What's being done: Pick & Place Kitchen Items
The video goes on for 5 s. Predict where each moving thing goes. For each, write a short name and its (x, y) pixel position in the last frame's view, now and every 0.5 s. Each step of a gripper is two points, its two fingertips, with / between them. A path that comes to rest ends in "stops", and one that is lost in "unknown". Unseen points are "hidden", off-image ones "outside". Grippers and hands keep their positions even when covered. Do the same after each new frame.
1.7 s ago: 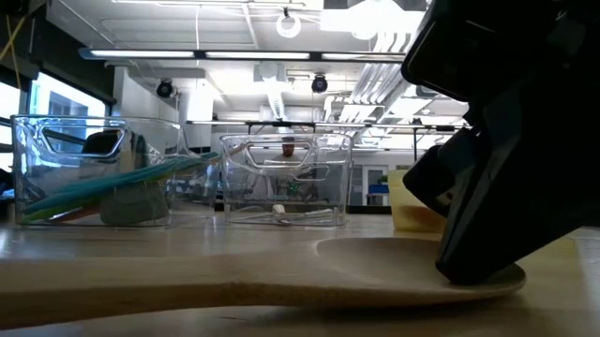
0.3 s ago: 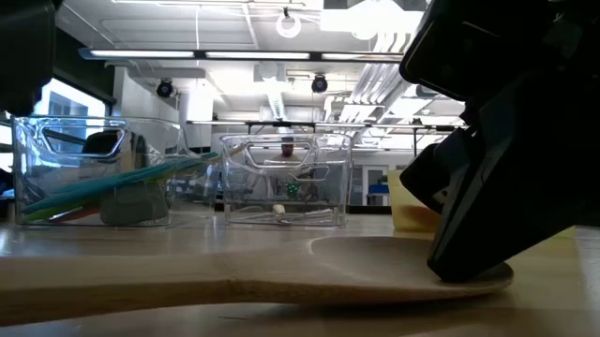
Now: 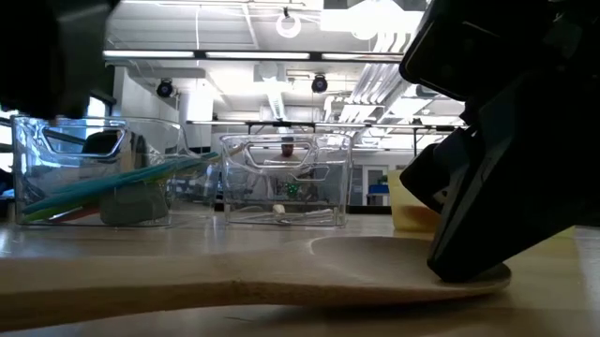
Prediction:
wooden spoon: (244, 278) (241, 282) (237, 287) (232, 286) (219, 281) (202, 274) (198, 270) (195, 269) (191, 268) (187, 260) (183, 245)
robot's right gripper: outside outside outside outside (429, 335)/(429, 335) (396, 317)/(396, 316) (395, 315)/(394, 315) (392, 313)/(392, 313) stops

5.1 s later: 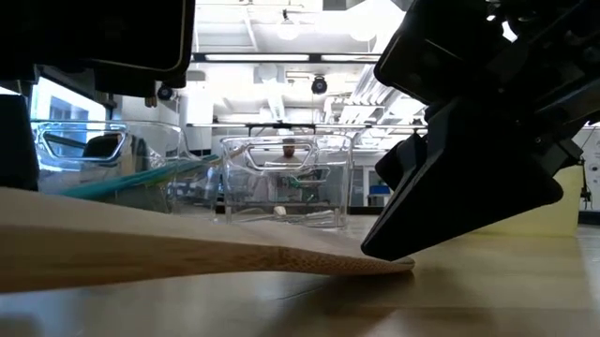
wooden spoon: (183, 244) (183, 242) (183, 236) (183, 231) (186, 222) (227, 198) (242, 199) (232, 84) hidden hidden hidden
robot's left gripper: outside outside outside outside outside outside outside (325, 92)/(328, 88) outside outside outside
robot's right gripper: (389, 310)/(389, 310) (389, 311)/(389, 311) (389, 310)/(389, 310) (389, 310)/(389, 310) (389, 309)/(389, 309) (405, 251)/(397, 250) outside outside outside outside outside

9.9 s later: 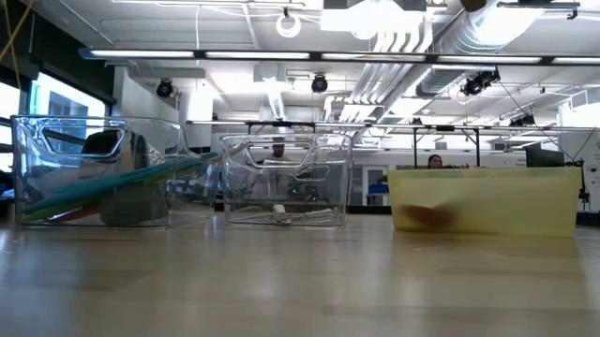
wooden spoon: (473, 4) (439, 42) (415, 79) (436, 111) (458, 143) (466, 166) (455, 179) (454, 204) stops
robot's right gripper: outside (423, 30)/(423, 27) (466, 76)/(464, 73) (512, 113)/(509, 112) (550, 129)/(546, 128) (515, 133)/(511, 132) (505, 143)/(502, 142) (499, 151)/(483, 144) (500, 145)/(490, 139) (529, 114)/(529, 114) outside

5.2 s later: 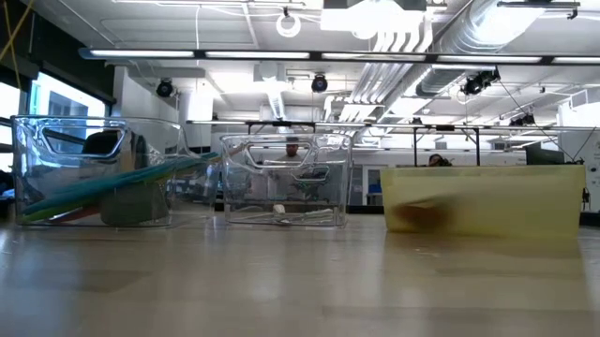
robot's left gripper: outside (124, 17)/(124, 17) (103, 12)/(103, 12) (73, 34)/(73, 34) (85, 53)/(85, 53) (130, 78)/(130, 78) (148, 98)/(148, 98) (151, 100)/(151, 100) stops
robot's right gripper: outside outside outside (518, 19)/(518, 19) (509, 48)/(508, 48) (492, 58)/(492, 58) (486, 72)/(486, 72) (482, 85)/(482, 85) stops

